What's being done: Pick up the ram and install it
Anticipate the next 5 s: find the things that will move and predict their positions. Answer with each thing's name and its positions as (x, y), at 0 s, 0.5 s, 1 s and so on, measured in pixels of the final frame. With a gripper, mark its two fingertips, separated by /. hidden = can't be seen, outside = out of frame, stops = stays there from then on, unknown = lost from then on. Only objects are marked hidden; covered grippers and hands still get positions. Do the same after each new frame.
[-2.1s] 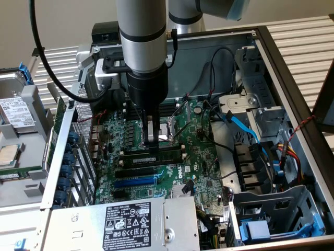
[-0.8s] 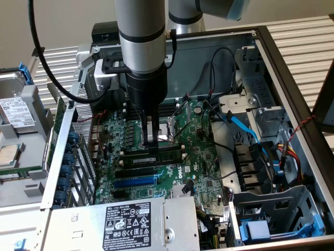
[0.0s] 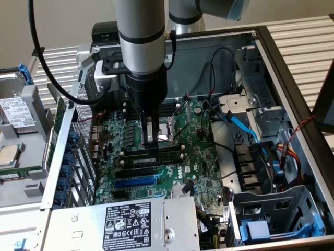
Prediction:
black two-finger gripper: (153, 154)/(153, 152) (153, 154)/(153, 151) (152, 153)/(152, 150) (152, 152)/(152, 149) (152, 150)/(152, 147) (152, 148)/(152, 145) stops

